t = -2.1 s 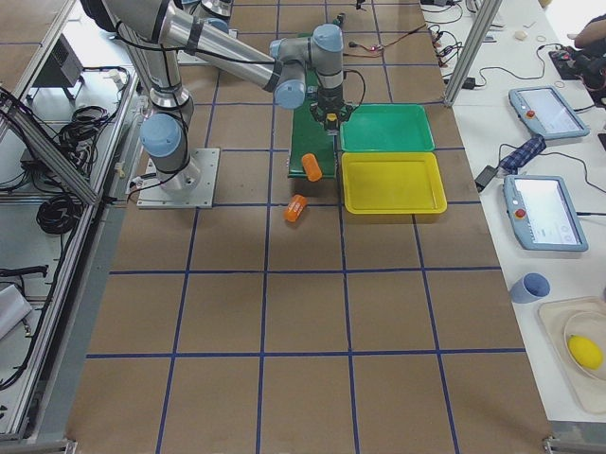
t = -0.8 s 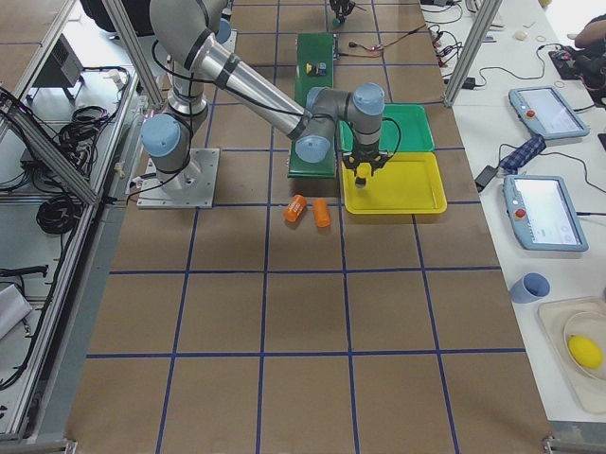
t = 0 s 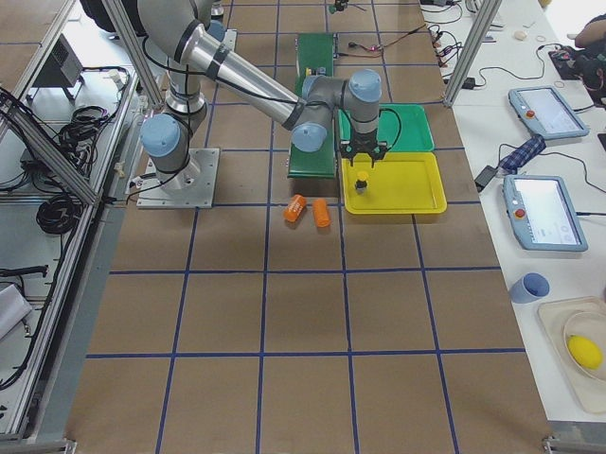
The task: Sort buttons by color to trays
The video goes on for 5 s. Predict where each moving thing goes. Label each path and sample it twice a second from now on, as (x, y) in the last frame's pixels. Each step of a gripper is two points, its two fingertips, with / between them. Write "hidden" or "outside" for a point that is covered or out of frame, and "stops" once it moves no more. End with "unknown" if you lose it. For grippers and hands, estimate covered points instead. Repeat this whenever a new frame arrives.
green push button: hidden hidden (316, 110) (316, 112) (316, 115) (316, 119) (316, 123) (316, 126) (316, 130) (315, 133) (326, 133)
robot's left gripper: (337, 10)/(341, 13) (329, 27)/(331, 31) (320, 38)/(321, 42) (324, 37)/(324, 43) (329, 9)/(330, 20) outside stops
robot's right gripper: (354, 165)/(373, 166) (349, 144)/(367, 149) (340, 128)/(356, 136) (337, 125)/(352, 134) (336, 118)/(346, 131) (330, 114)/(333, 130) (316, 117)/(317, 132) (314, 115)/(315, 135) (313, 115)/(314, 135) (313, 122)/(315, 140) (315, 132)/(317, 140)

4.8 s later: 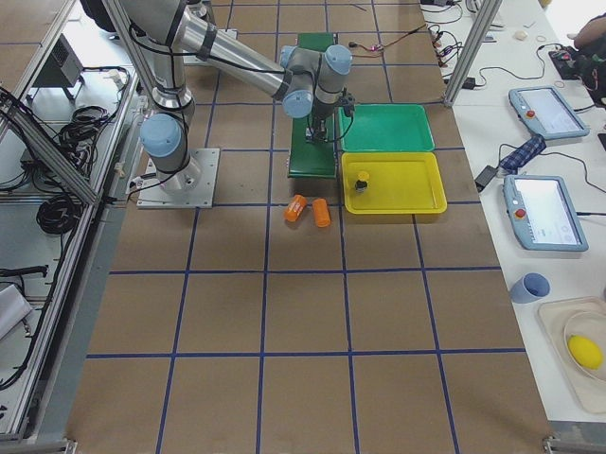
yellow push button: hidden (315, 106) (315, 108) (315, 111) (315, 114) (315, 118) (315, 121) (315, 124) (315, 128) (318, 130) (328, 136)
green push button: (315, 135) (342, 130) (361, 134) (374, 142) stops
robot's right gripper: (313, 131)/(314, 140) (331, 129)/(333, 137) (367, 126)/(369, 135) (372, 125)/(376, 138) (359, 116)/(364, 136) (327, 116)/(332, 135) (320, 115)/(322, 134) (318, 113)/(320, 131) (317, 117)/(320, 135) (319, 126)/(321, 135) (339, 128)/(341, 135)

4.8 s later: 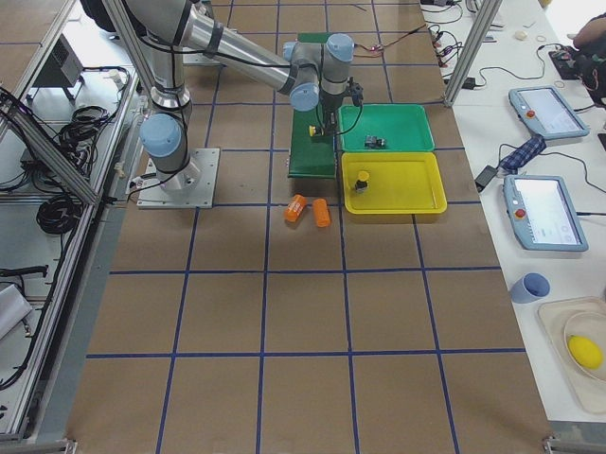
yellow push button: (321, 131) (338, 143) (354, 154) (371, 165) stops
robot's right gripper: (326, 127)/(328, 135) (365, 139)/(367, 148) (377, 152)/(379, 162) (374, 140)/(377, 159) (343, 129)/(345, 148) (322, 126)/(323, 145) (323, 113)/(323, 132) (324, 109)/(324, 128) (322, 106)/(323, 124) (320, 106)/(321, 123) (321, 111)/(322, 128)

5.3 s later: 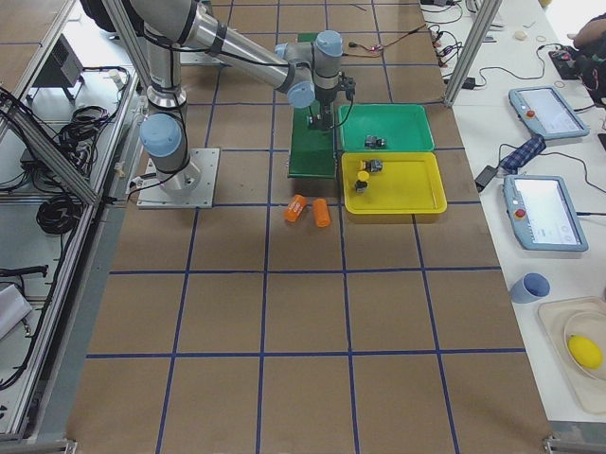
green push button: (317, 122) (317, 124) (319, 127) (346, 128) (372, 129) stops
robot's right gripper: (322, 113)/(324, 130) (323, 117)/(326, 132) (324, 124)/(325, 130) (351, 117)/(353, 123) (375, 115)/(377, 123) (374, 107)/(378, 121) (361, 75)/(365, 92) (346, 64)/(350, 81) (345, 63)/(349, 80) (344, 66)/(348, 83) (342, 70)/(346, 87)

